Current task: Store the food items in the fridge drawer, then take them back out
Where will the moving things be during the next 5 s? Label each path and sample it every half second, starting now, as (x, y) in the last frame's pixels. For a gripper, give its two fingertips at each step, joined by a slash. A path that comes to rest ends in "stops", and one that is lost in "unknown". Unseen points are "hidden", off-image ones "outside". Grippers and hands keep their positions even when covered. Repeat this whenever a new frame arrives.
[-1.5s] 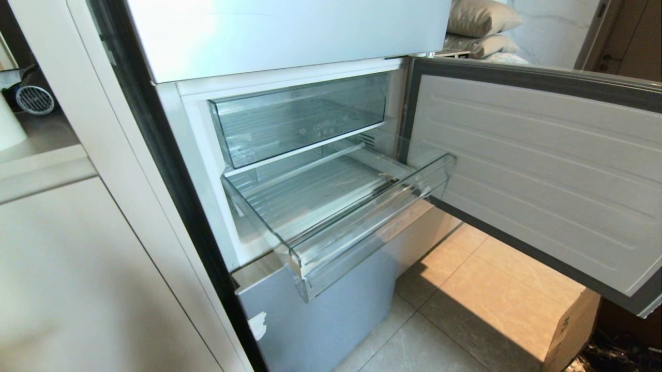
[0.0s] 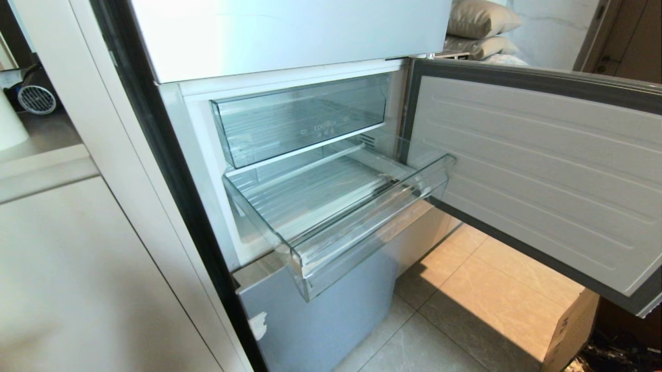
small orange pumpkin: hidden hidden hidden hidden hidden (555, 153) (509, 167) (466, 181) (458, 189) (451, 195) (451, 195)
clear plastic fridge drawer: (338, 206) (384, 209) (431, 212) (474, 215) stops
robot's right gripper: outside outside outside outside outside (525, 149)/(560, 146) (465, 164)/(492, 161) (449, 177)/(474, 175) (443, 180)/(467, 178) (438, 183)/(467, 181) (448, 161)/(484, 159)

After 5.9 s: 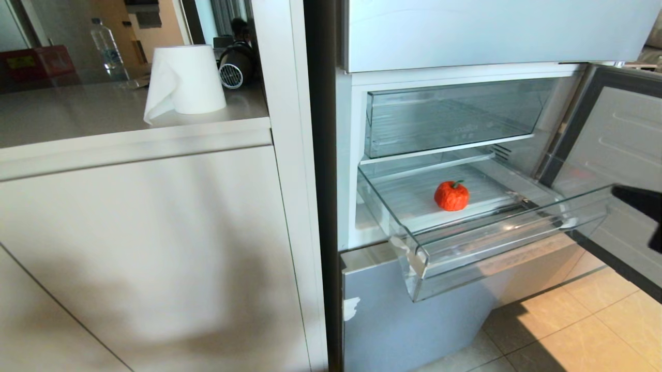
small orange pumpkin: (451, 195) (451, 195) (441, 194) (413, 191) (331, 189) (278, 193) stops
clear plastic fridge drawer: (474, 215) (474, 215) (463, 214) (431, 210) (337, 205) (277, 210) stops
robot's right gripper: (613, 187)/(615, 187) outside outside outside outside outside outside outside outside outside outside

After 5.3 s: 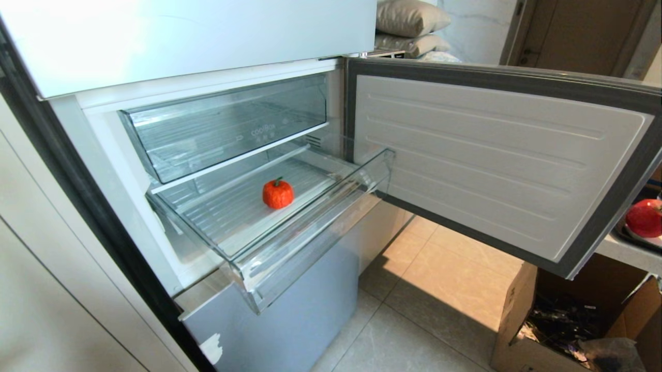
red apple: (645, 218) (645, 218) (646, 218) (646, 218) (650, 209) (660, 199) hidden hidden hidden hidden hidden
robot's right gripper: (661, 191)/outside (633, 191)/outside (626, 200)/outside (620, 206)/outside (625, 204)/outside outside outside outside outside outside outside

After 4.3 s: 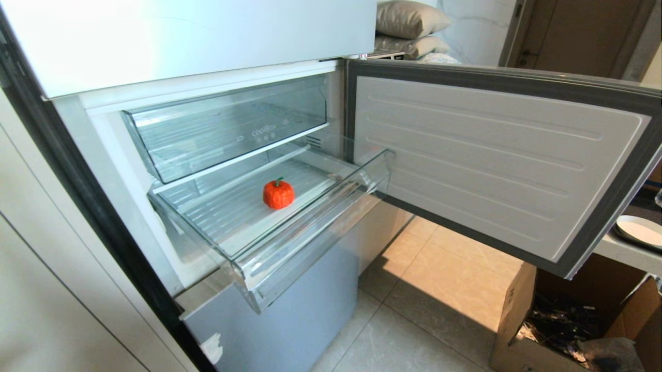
small orange pumpkin: (278, 193) (278, 193) (278, 193) (321, 190) (403, 193) (461, 200) (500, 208) (515, 211) (515, 211) hidden hidden
red apple: hidden hidden hidden hidden hidden hidden hidden hidden (511, 189) (501, 197) (488, 207)
clear plastic fridge drawer: (277, 210) (277, 210) (277, 210) (326, 206) (419, 210) (483, 219) (524, 229) (541, 233) stops
robot's right gripper: outside outside outside outside outside outside outside (623, 247)/(661, 233) (497, 186)/(528, 181) (474, 195)/(501, 191) (466, 202)/(493, 199)

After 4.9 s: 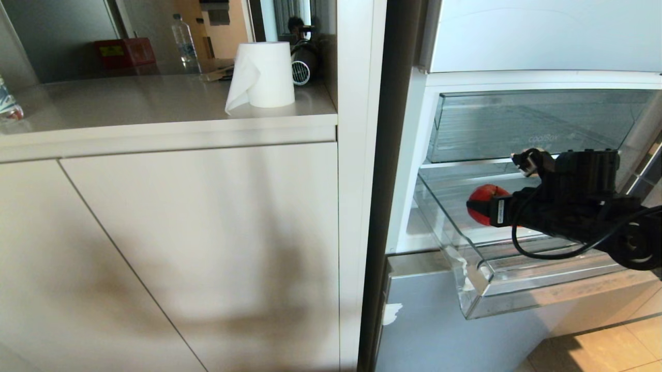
red apple: (490, 206) (481, 210) (479, 216) (479, 216) (479, 216) (479, 216) (479, 216) (479, 216) (479, 216) (479, 216) (471, 207)
robot's right gripper: (468, 201)/(496, 198) (461, 207)/(488, 203) (458, 205)/(493, 200) (474, 192)/(516, 186) (580, 178)/(589, 177) outside outside outside outside (637, 287)/(639, 288) (590, 262)/(591, 263)

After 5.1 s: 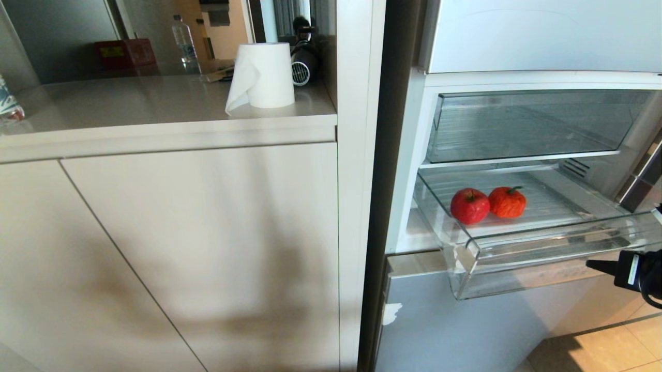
small orange pumpkin: (507, 203) (494, 192) (487, 186) (487, 185) (475, 177) (471, 174) stops
red apple: (470, 206) (459, 195) (454, 189) (455, 189) (445, 179) (440, 176) stops
clear plastic fridge drawer: (535, 222) (526, 210) (521, 204) (521, 203) (513, 194) (510, 190) stops
robot's right gripper: (585, 260)/(586, 260) (555, 226)/(556, 226) (553, 226)/(554, 226) (552, 234)/(552, 235) (514, 217)/(514, 217) (502, 200)/(503, 200) (517, 211)/(518, 212) (581, 264)/(582, 264) (625, 351)/(626, 351) outside outside

